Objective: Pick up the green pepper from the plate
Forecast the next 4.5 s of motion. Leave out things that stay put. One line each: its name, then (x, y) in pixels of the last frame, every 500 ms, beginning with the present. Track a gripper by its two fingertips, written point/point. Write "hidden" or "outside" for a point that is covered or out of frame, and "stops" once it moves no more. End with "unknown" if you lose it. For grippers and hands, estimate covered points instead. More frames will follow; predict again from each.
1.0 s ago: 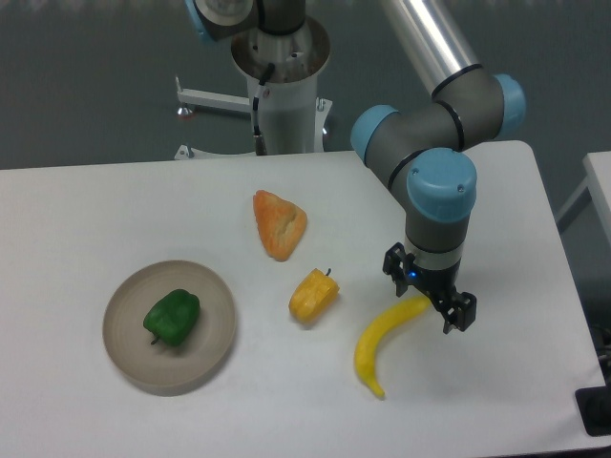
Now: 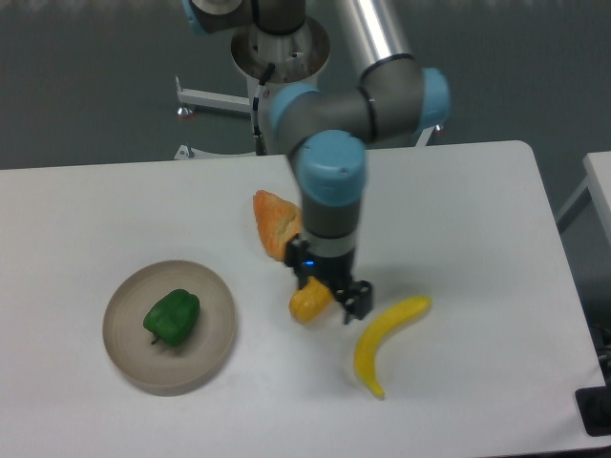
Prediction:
green pepper: (172, 317) (172, 317) (172, 317) (172, 317) (172, 317) (171, 318) (178, 327) (298, 310) (396, 287) (419, 281)
gripper: (350, 318)/(307, 286) (246, 310)/(199, 284) (216, 312)/(171, 285) (203, 319)/(161, 291) (198, 325)/(157, 296) (186, 324)/(165, 310) (186, 331)/(169, 320) (314, 312)/(296, 300) (424, 287)/(405, 275) (437, 284)/(418, 272)

